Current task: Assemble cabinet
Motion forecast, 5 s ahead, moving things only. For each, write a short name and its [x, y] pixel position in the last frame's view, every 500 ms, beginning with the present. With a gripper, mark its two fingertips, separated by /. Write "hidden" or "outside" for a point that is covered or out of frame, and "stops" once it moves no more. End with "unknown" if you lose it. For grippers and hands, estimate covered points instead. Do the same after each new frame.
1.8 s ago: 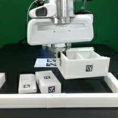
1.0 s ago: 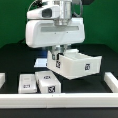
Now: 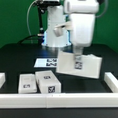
white cabinet body: [79, 65] [86, 68] [86, 75] [88, 78] [92, 81] [94, 83] [95, 84] stops
gripper: [74, 60]/[74, 59] [85, 60]/[84, 60] [87, 72]/[86, 71] [87, 75]/[86, 74] [94, 81]/[93, 80] [96, 82]/[94, 81] [97, 88]/[95, 86] [99, 86]/[95, 81] [104, 74]/[95, 67] [81, 68]/[74, 62] [74, 70]/[68, 62]

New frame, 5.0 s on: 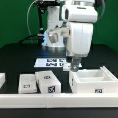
white cabinet door: [27, 83] [27, 83] [27, 83] [27, 83] [27, 83] [26, 80] [35, 73] [52, 66] [69, 58] [78, 56] [83, 58]
gripper: [74, 70]/[68, 62] [47, 76]/[43, 67] [36, 80]/[33, 70] [28, 85]/[26, 74] [27, 84]/[26, 75] [25, 80]/[25, 79] [26, 64]/[26, 63] [50, 57]/[50, 57] [62, 57]/[62, 56] [77, 53]/[77, 53] [87, 55]/[87, 55]

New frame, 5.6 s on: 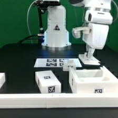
white cabinet body: [95, 84] [95, 84] [95, 84] [95, 84] [95, 84] [96, 84] [96, 84] [95, 84] [95, 84] [95, 84] [93, 83]
white cabinet door: [89, 59] [85, 62] [88, 62] [89, 62] [91, 62] [92, 64] [92, 63] [93, 64] [94, 65] [95, 65] [95, 68]
gripper: [90, 57]/[89, 56] [85, 59]/[85, 59] [88, 59]/[88, 59] [89, 60]/[89, 59] [91, 60]/[91, 60] [92, 61]/[92, 61] [93, 60]/[92, 60] [94, 61]/[94, 61] [95, 63]/[95, 62] [95, 63]/[95, 62] [97, 67]/[96, 66]

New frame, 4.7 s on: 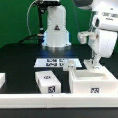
white cabinet door: [95, 66] [96, 69] [99, 73] [100, 74] [101, 75] stops
gripper: [95, 63]/[95, 63] [97, 67]/[97, 67] [100, 69]/[99, 69] [101, 72]/[100, 71] [101, 73]/[100, 71] [100, 66]/[96, 60] [98, 65]/[95, 57] [90, 59]/[99, 56] [71, 56]/[94, 56] [67, 55]/[91, 59] [69, 55]/[89, 60]

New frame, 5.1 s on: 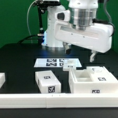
white cabinet door: [70, 65] [70, 65] [70, 65] [70, 65] [70, 65] [69, 65] [68, 66] [71, 66] [81, 61] [81, 60] [81, 58]
gripper: [69, 54]/[88, 60] [71, 53]/[81, 59] [73, 56]/[73, 62] [72, 56]/[73, 62] [71, 59]/[72, 66] [73, 61]/[74, 68] [73, 63]/[74, 65] [74, 63]/[75, 64] [85, 58]/[86, 59] [89, 57]/[90, 57] [89, 56]/[90, 57]

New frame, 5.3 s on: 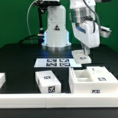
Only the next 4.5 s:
white cabinet body: [94, 84] [94, 84] [94, 84] [93, 84] [93, 84] [92, 83] stops
white cabinet door: [81, 57] [81, 58] [79, 60] [77, 61] [76, 62] [78, 63] [81, 64] [81, 67] [81, 68] [81, 72]
gripper: [86, 53]/[87, 53] [85, 54]/[86, 55] [83, 56]/[84, 57] [81, 57]/[82, 57] [82, 58]/[82, 58] [86, 59]/[86, 59] [86, 59]/[87, 60] [88, 62]/[88, 62] [88, 62]/[88, 62] [90, 67]/[90, 67]

